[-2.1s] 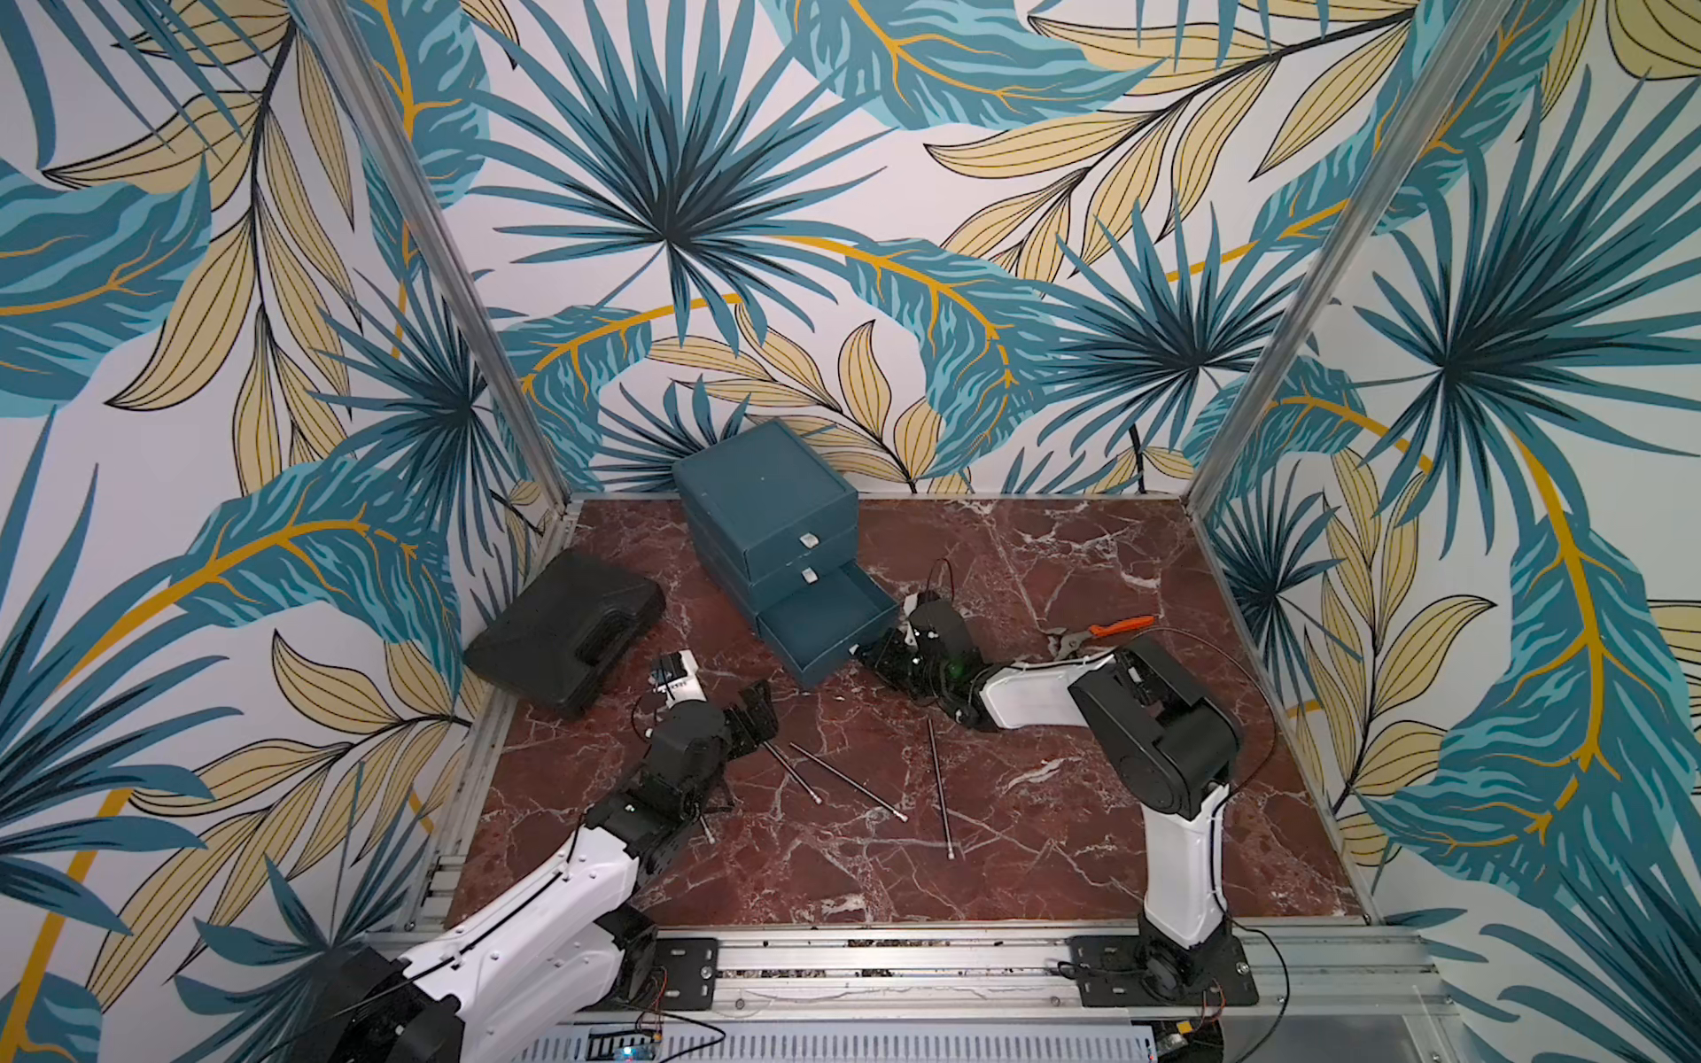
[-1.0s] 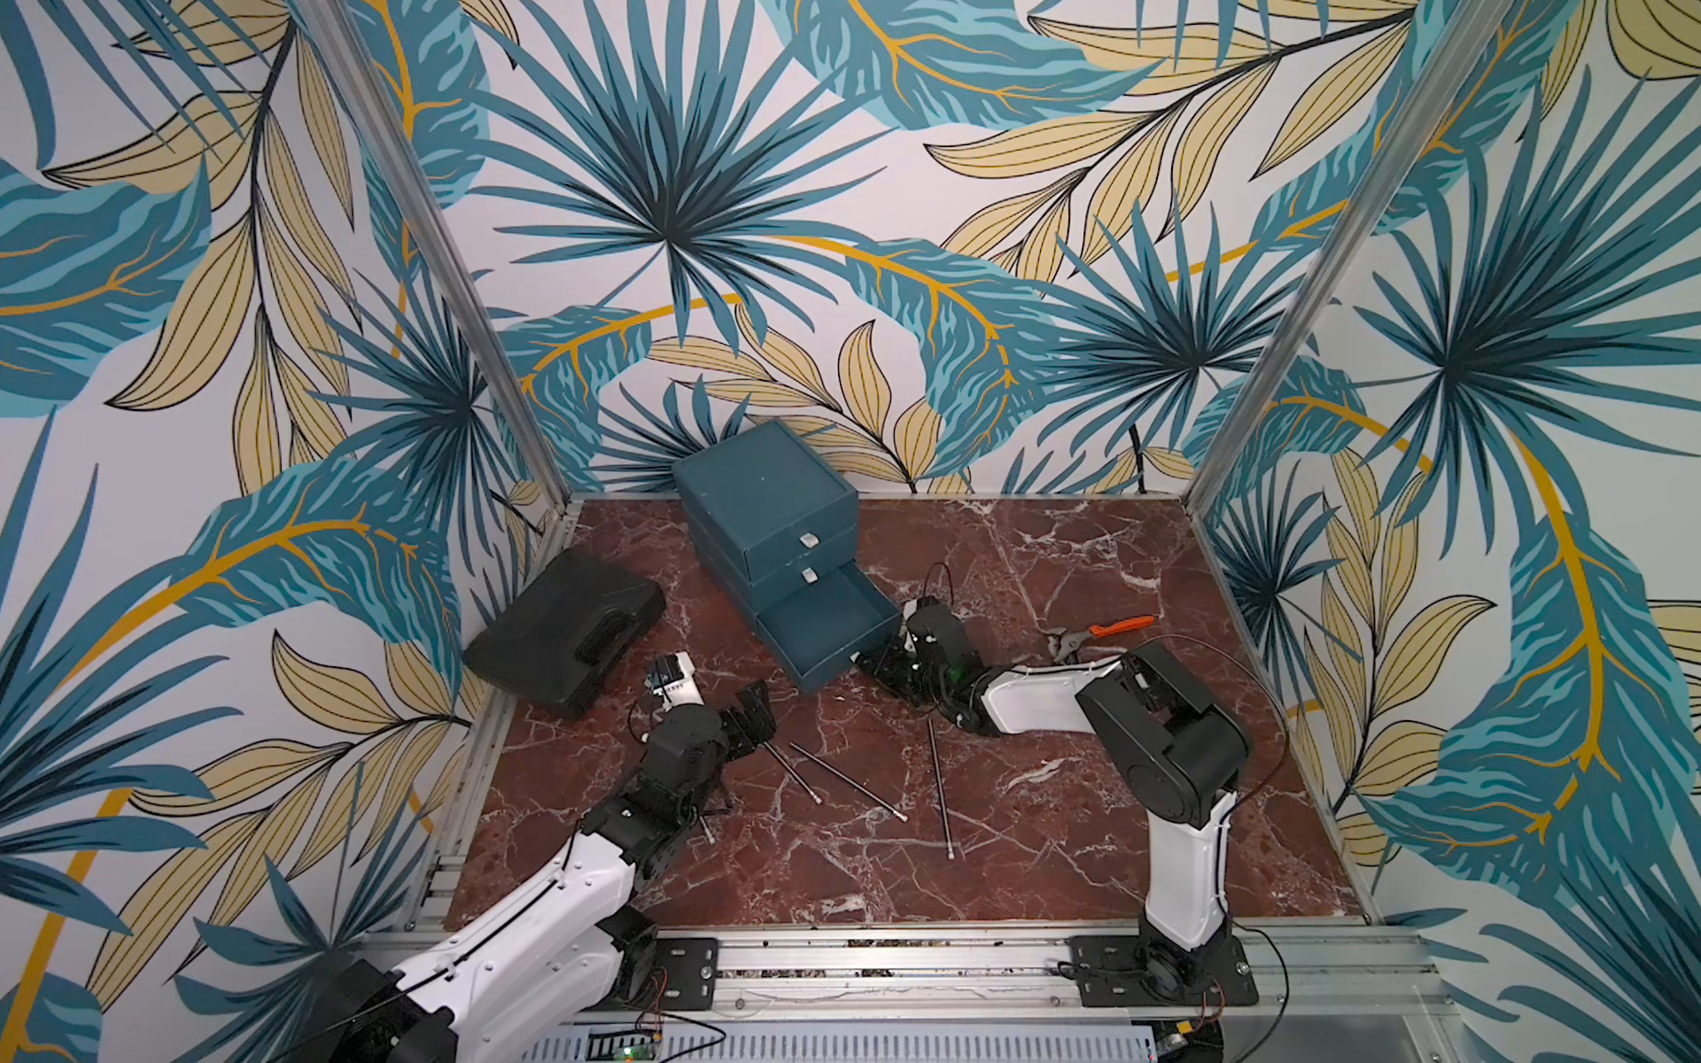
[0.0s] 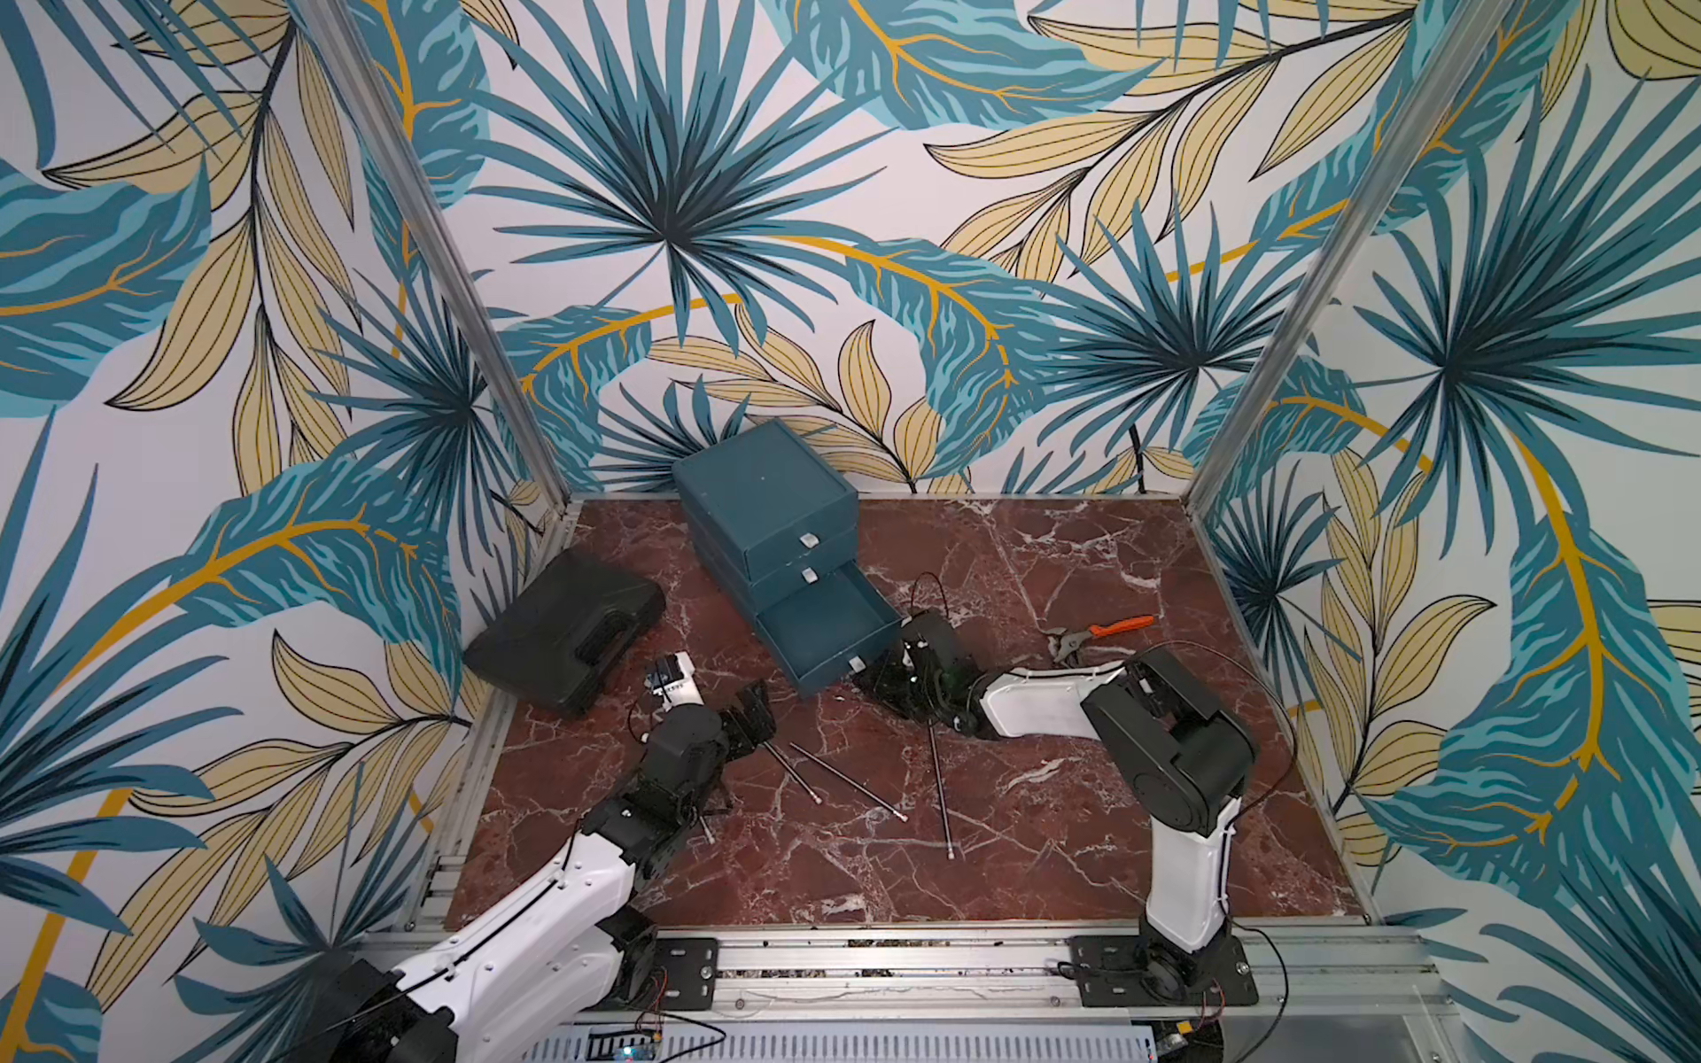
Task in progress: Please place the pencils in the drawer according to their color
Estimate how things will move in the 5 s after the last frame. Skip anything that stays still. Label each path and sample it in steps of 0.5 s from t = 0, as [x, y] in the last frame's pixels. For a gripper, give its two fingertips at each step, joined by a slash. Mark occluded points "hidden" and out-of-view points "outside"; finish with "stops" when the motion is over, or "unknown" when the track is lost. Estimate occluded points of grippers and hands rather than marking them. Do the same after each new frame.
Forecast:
dark pencil: [941, 787] [941, 787] [941, 787] [941, 787] [941, 787] [941, 787] [941, 787] [930, 760] [861, 659] [854, 615] [846, 604]
robot's right gripper: [855, 679]/[869, 688] [867, 687]/[885, 697] [894, 704]/[919, 708] [934, 775]/[962, 774] [934, 804]/[955, 803] [941, 808]/[948, 808] [942, 808]/[947, 808] [926, 779]/[930, 779] [852, 673]/[856, 672] [845, 620]/[849, 620] [831, 608]/[835, 609]

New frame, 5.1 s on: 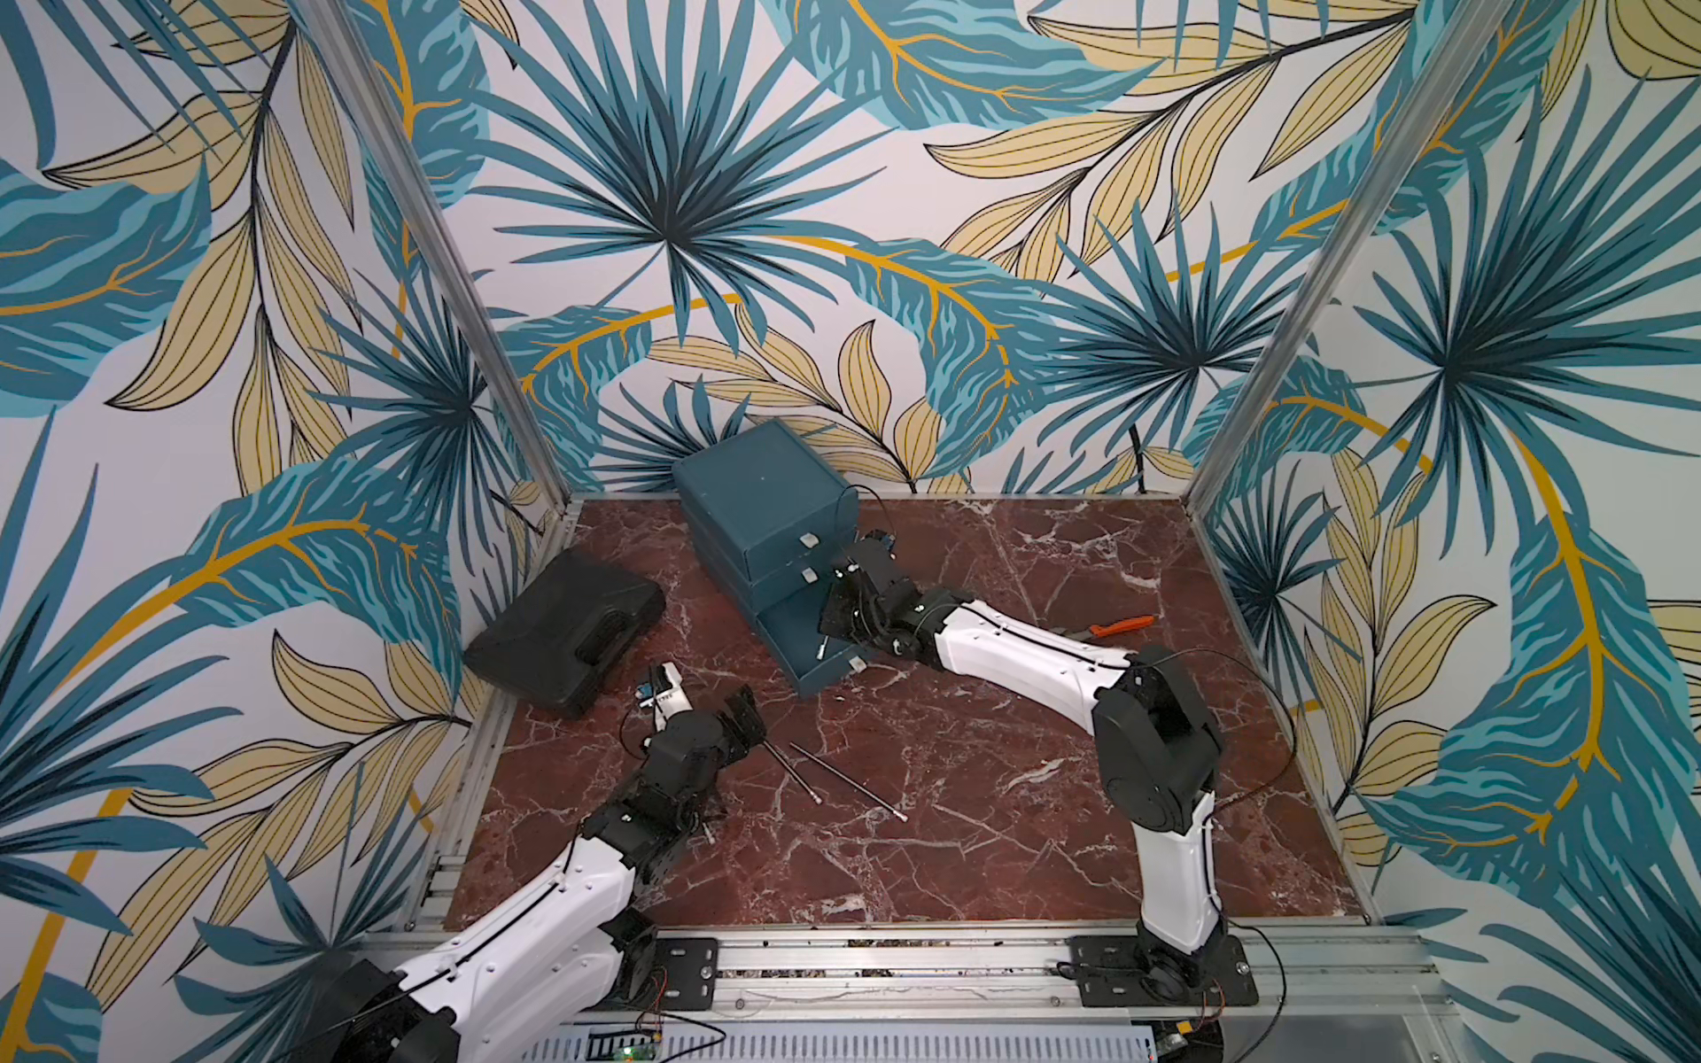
robot's right gripper: [829, 611]/[833, 612] [813, 628]/[817, 629] [806, 630]/[813, 632] [804, 629]/[816, 633] [816, 636]/[833, 639] [828, 704]/[848, 697] [855, 776]/[874, 763] [853, 799]/[868, 787] stops

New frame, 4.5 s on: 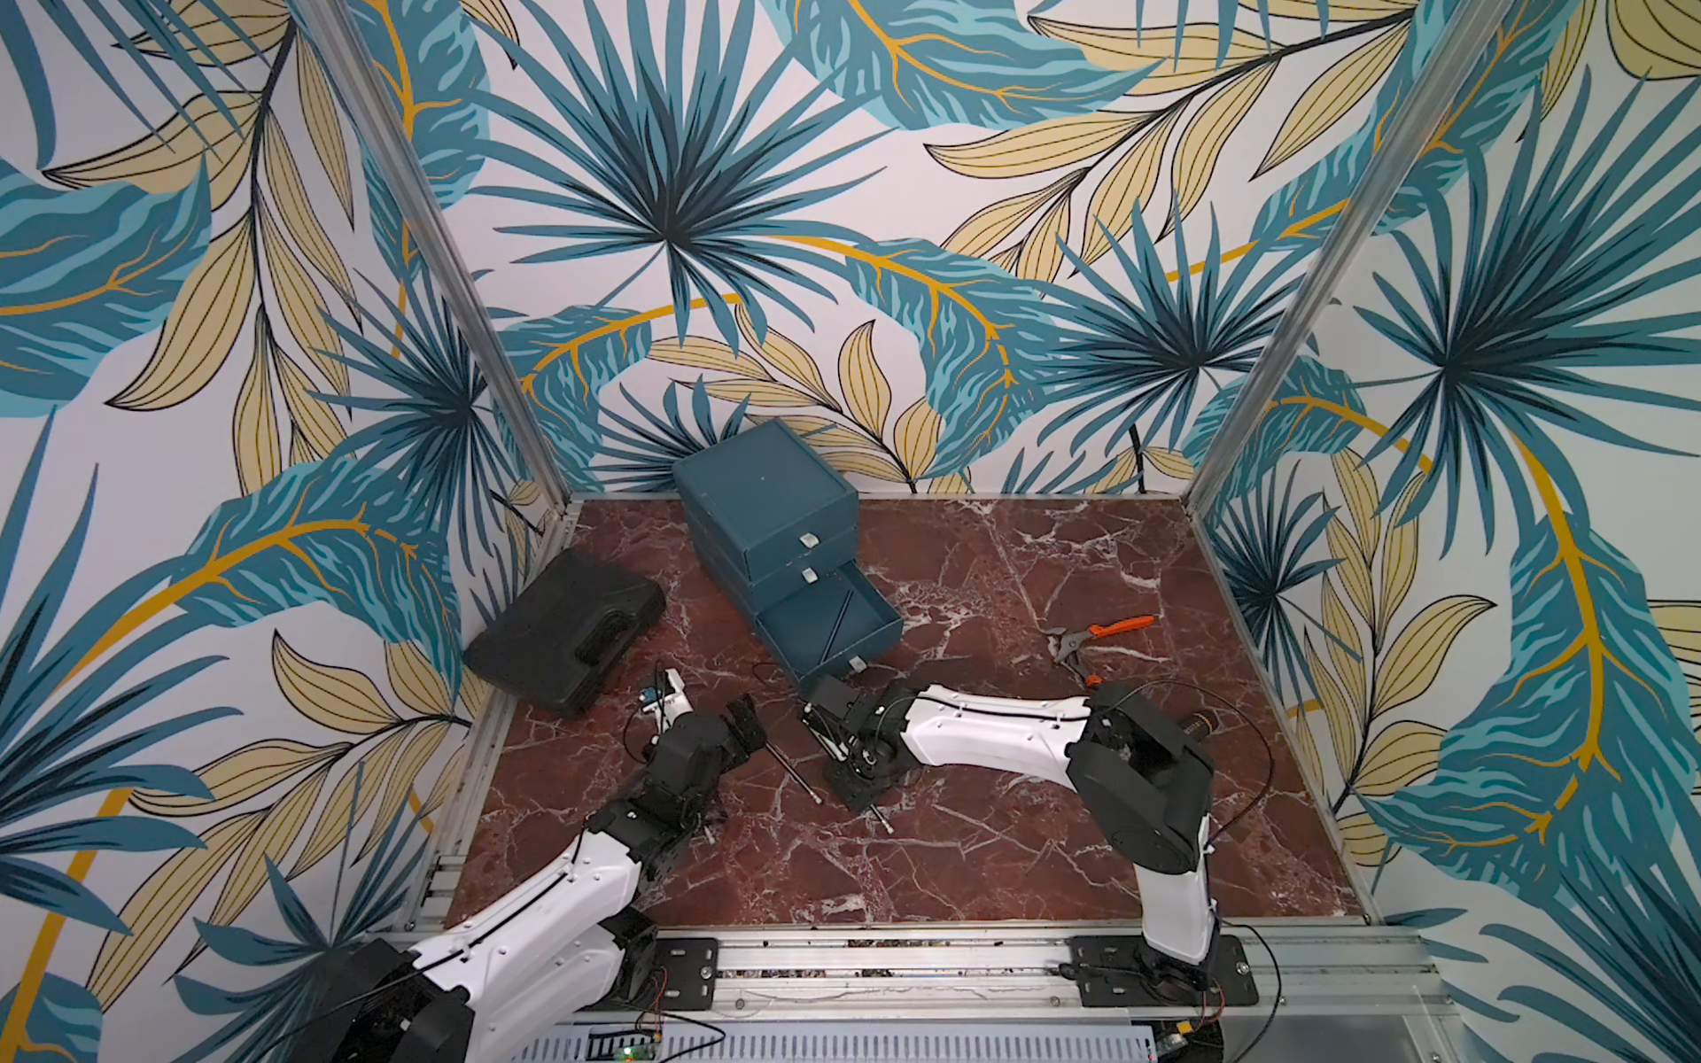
dark pencil: [845, 779] [848, 757] [850, 736] [850, 680] [848, 640] [841, 625] [834, 616] [827, 615] [832, 623] stops
robot's right gripper: [854, 791]/[857, 788] [852, 790]/[856, 787] [851, 744]/[855, 742] [848, 687]/[852, 685] [838, 632]/[842, 632] [818, 623]/[822, 623] [816, 614]/[819, 615] [808, 620]/[811, 621] [812, 623]/[815, 624] stops

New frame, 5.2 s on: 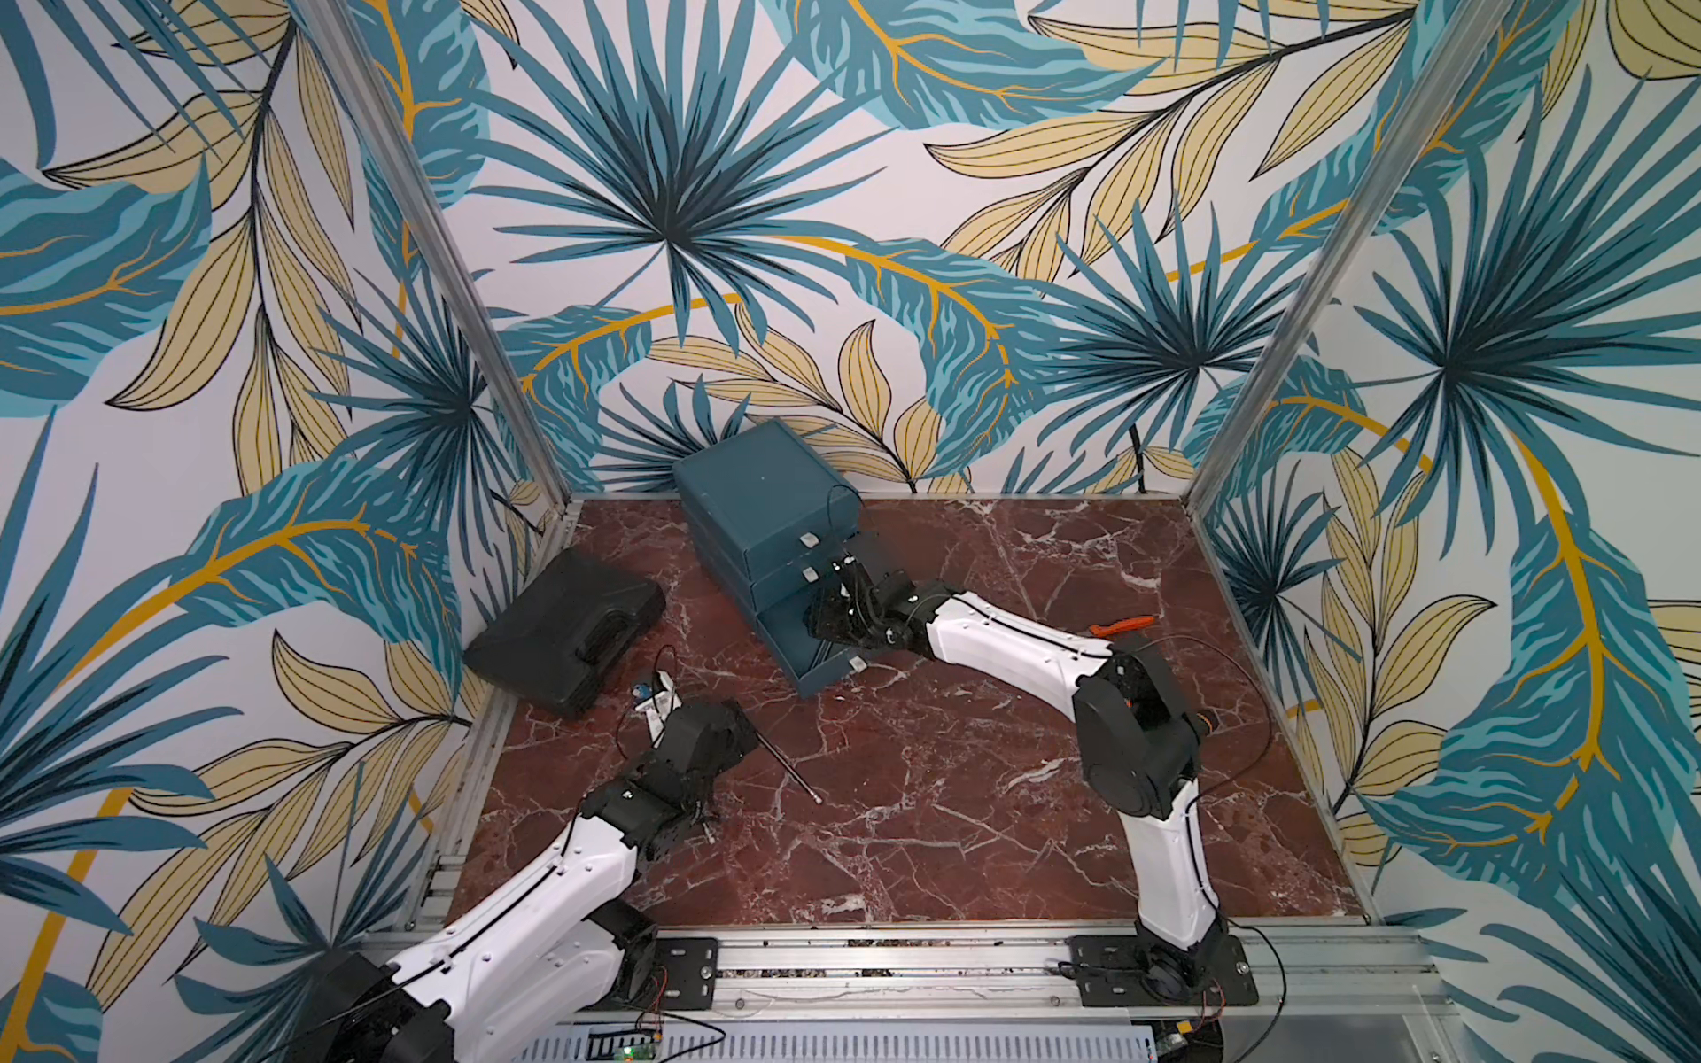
dark pencil: [688, 784] [688, 784] [688, 784] [688, 784] [688, 784] [686, 784] [686, 780] [684, 745] [717, 683] [777, 629] [819, 601]
robot's left gripper: [677, 745]/[737, 709] [652, 776]/[708, 742] [636, 812]/[689, 777] [640, 825]/[693, 791] [649, 827]/[692, 799] [667, 808]/[696, 790] [682, 793]/[687, 790] [681, 758]/[686, 756] [714, 693]/[719, 692] [787, 642]/[792, 642] [820, 602]/[825, 603]
robot's right gripper: [804, 617]/[831, 622] [847, 598]/[911, 603] [887, 622]/[953, 625] [892, 628]/[958, 631] [898, 639]/[964, 641] [898, 639]/[964, 641] [901, 634]/[968, 638] [908, 633]/[975, 637] [914, 633]/[981, 640] stops

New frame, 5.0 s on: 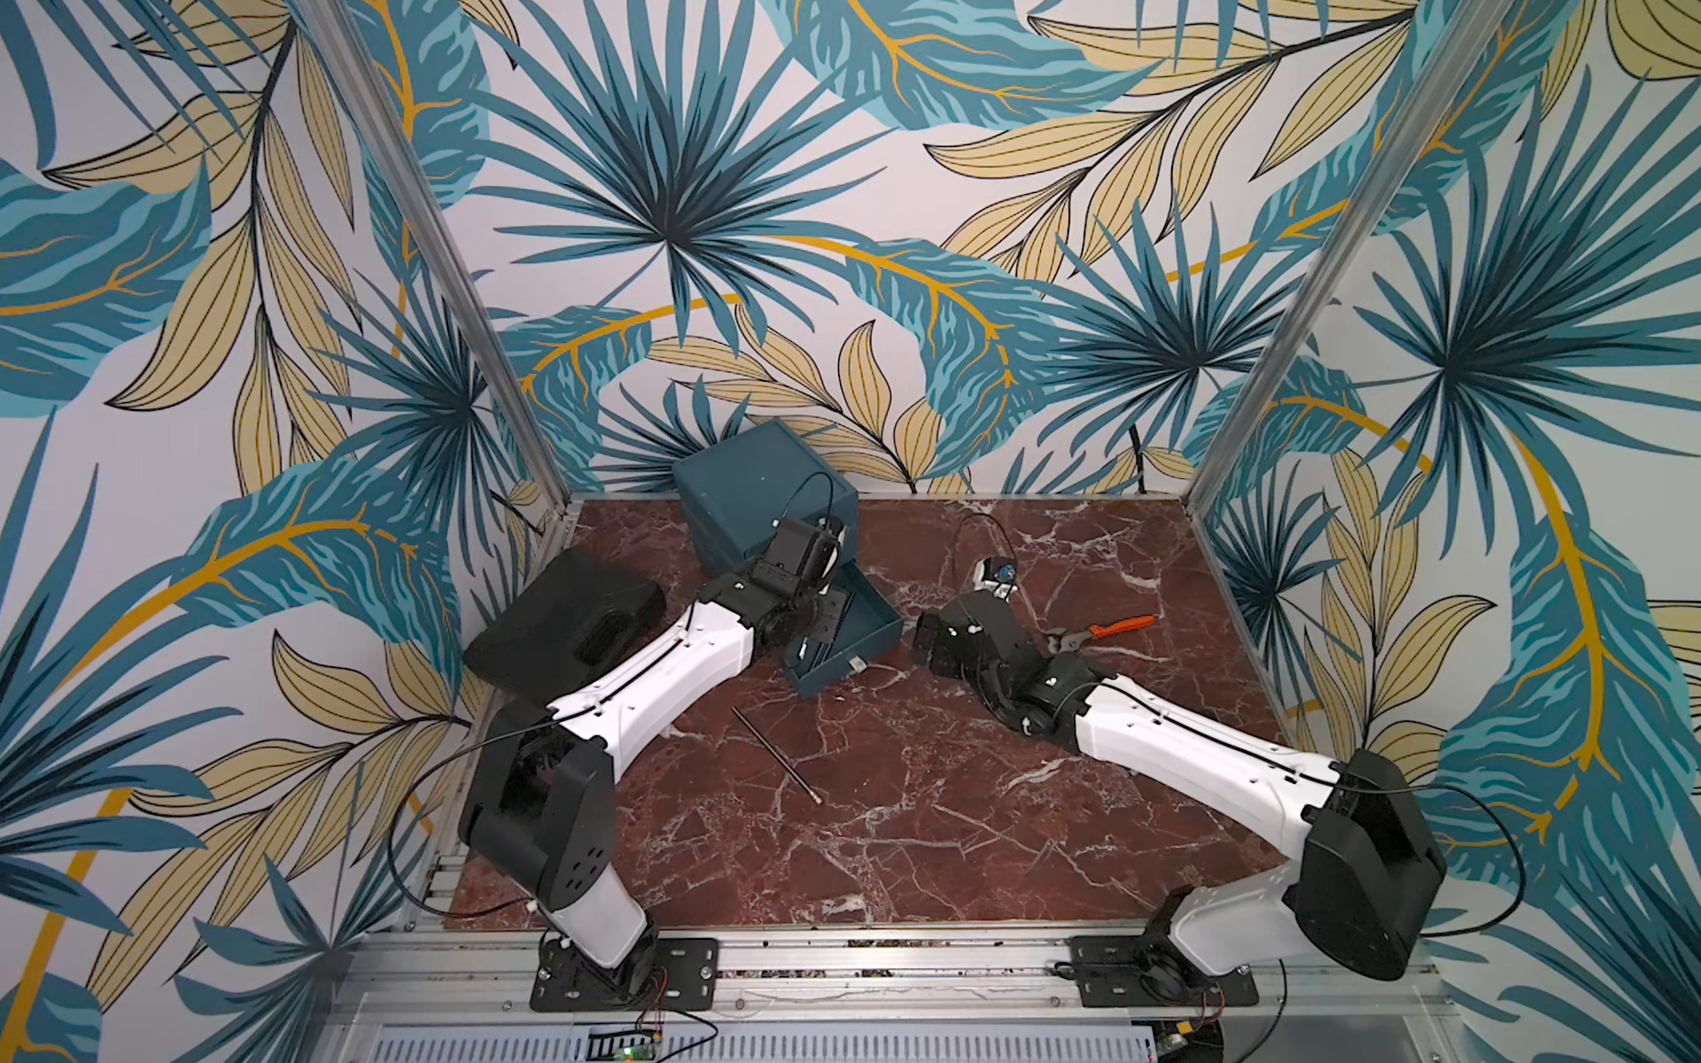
robot's left gripper: [821, 601]/[826, 603] [826, 612]/[831, 614] [820, 623]/[828, 625] [814, 619]/[830, 623] [781, 635]/[828, 635] [752, 731]/[800, 718] [763, 757]/[802, 744] [765, 773]/[795, 763] [770, 771]/[792, 763] [768, 767]/[774, 765] [764, 766]/[770, 764]

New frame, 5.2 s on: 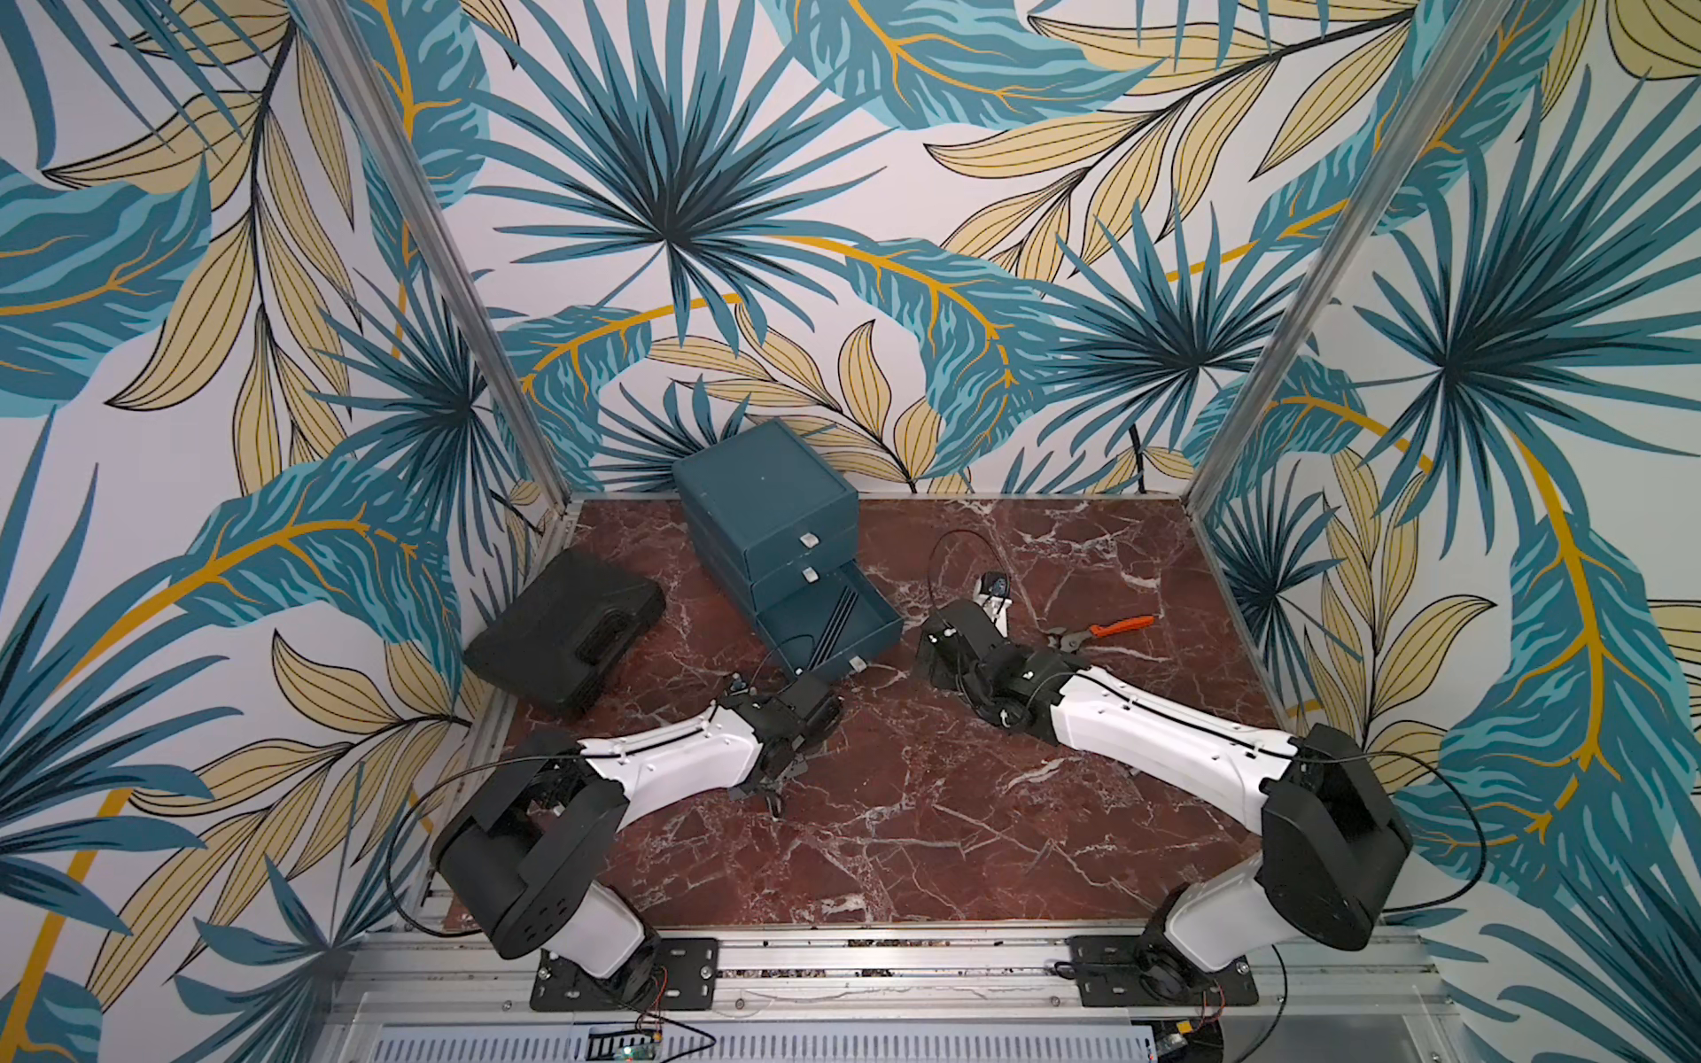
dark pencil: [763, 752] [734, 741] [720, 694] [760, 632] [789, 605] [812, 600] [818, 613] [824, 626] stops
robot's left gripper: [755, 768]/[761, 766] [729, 738]/[734, 736] [725, 693]/[732, 692] [766, 646]/[773, 647] [806, 601]/[811, 603] [816, 605]/[821, 607] [822, 616]/[827, 617] [815, 626]/[820, 627] [816, 626]/[821, 627] [808, 616]/[830, 621] [805, 594]/[844, 601]

